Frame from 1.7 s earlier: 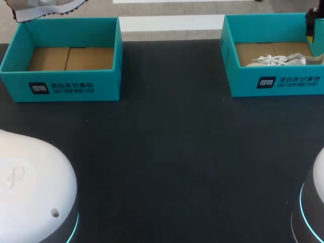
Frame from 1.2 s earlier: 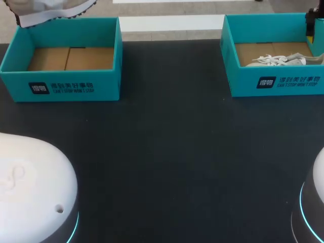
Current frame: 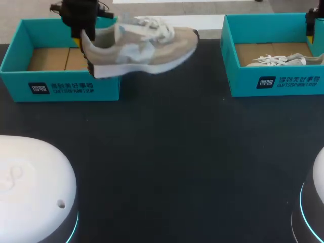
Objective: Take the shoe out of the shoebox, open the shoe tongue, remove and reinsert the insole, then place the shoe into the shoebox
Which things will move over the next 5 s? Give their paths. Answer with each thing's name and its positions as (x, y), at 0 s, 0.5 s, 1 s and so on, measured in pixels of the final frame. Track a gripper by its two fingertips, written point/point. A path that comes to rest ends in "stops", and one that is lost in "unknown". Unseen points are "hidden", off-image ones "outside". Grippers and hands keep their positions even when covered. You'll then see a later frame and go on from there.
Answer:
beige and white sneaker: (138, 49) (153, 65) (152, 71) (189, 102) (200, 132) (195, 146) (190, 157) (185, 156) stops
black insole with white logo: (140, 52) (155, 68) (154, 74) (191, 104) (202, 134) (197, 148) (191, 159) (187, 157) stops
robot's left gripper: (84, 48)/(80, 47) (99, 65)/(95, 64) (97, 68)/(93, 67) (133, 100)/(128, 100) (148, 127)/(144, 127) (149, 144)/(145, 143) (144, 151)/(140, 151) (139, 155)/(135, 155) (152, 157)/(133, 156) (147, 143)/(118, 149) (127, 140)/(99, 153)

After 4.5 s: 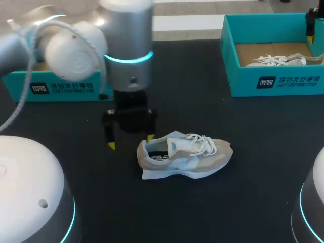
robot's left gripper: (147, 143)/(118, 149) (127, 140)/(99, 153) (114, 141)/(92, 160) (102, 141)/(89, 165) (88, 144)/(82, 169) (86, 147)/(84, 172) (87, 146)/(86, 171) (112, 147)/(113, 171) (132, 148)/(134, 172) (143, 151)/(146, 174) (151, 150)/(154, 173)

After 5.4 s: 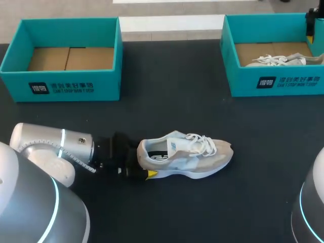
robot's right gripper: (313, 45)/outside (313, 45)/outside (313, 45)/outside (282, 48)/(311, 50) (262, 59)/(292, 60) (253, 61)/(283, 62) (214, 84)/(245, 83) (191, 101)/(222, 101) (188, 110)/(219, 110) (167, 133)/(197, 132) (164, 149)/(193, 145)

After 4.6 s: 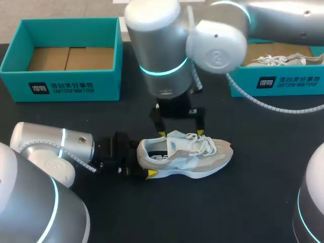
robot's right gripper: (168, 137)/(197, 135) (163, 152)/(191, 148) (176, 155)/(197, 151) (187, 148)/(190, 148) (207, 145)/(207, 144) (220, 148)/(221, 148) (222, 145)/(245, 146) (218, 126)/(246, 129) (186, 100)/(210, 97) (163, 101)/(164, 100) (159, 104)/(159, 104)

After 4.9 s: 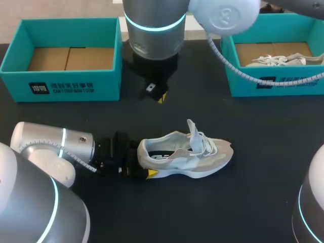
black insole with white logo: (185, 157) (185, 157) (185, 157) (185, 157) (185, 157) (185, 157) (185, 157) (185, 153) (182, 144) (169, 143) (164, 143)
robot's right gripper: (159, 103)/(159, 103) (160, 104)/(160, 104) (161, 130)/(161, 130) (162, 148)/(162, 148) (170, 153)/(170, 152) (170, 159)/(170, 152) (168, 161)/(168, 161) (174, 152)/(174, 151) (172, 132)/(172, 132) (153, 130)/(153, 130) (150, 129)/(153, 121)

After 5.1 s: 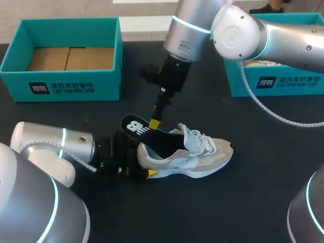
black insole with white logo: (164, 143) (164, 143) (164, 143) (158, 131) (153, 118) (153, 98) (153, 79) (158, 68) (164, 65) (164, 61) (167, 68)
robot's right gripper: (152, 130)/(154, 121) (148, 130)/(151, 120) (149, 137)/(149, 133) (145, 139)/(145, 139) (137, 107)/(137, 107) (140, 94)/(140, 94) (136, 68)/(136, 68) (142, 48)/(142, 48) (150, 51)/(151, 51) (154, 30)/(154, 30) (152, 35)/(152, 36)

